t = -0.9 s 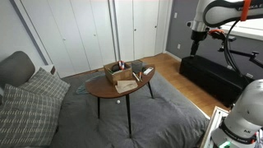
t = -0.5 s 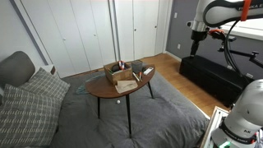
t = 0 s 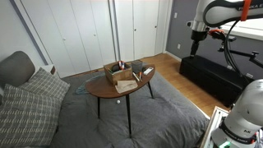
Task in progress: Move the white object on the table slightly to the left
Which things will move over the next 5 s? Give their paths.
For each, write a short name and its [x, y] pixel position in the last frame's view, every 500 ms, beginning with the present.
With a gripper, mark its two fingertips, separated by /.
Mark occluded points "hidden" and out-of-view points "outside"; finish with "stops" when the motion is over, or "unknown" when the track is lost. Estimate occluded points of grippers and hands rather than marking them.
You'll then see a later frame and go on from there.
gripper: [193, 52]/[191, 58] [183, 51]/[182, 57] [170, 53]/[170, 58] [163, 59]/[163, 61] [162, 66]/[162, 66] [161, 65]/[161, 65] [161, 65]/[161, 65] [160, 65]/[160, 65] [157, 65]/[157, 65] [155, 67]/[155, 67] [153, 68]/[153, 68]

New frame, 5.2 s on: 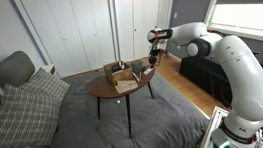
gripper: [152, 68]/[152, 68] [150, 69]/[150, 69] [150, 70]/[150, 70] [149, 70]/[149, 70] [149, 70]/[149, 70] [153, 60]/[153, 60] [156, 53]/[154, 53] [157, 50]/[153, 52] [158, 52]/[154, 55] [158, 55]/[155, 58] [158, 55]/[155, 58]

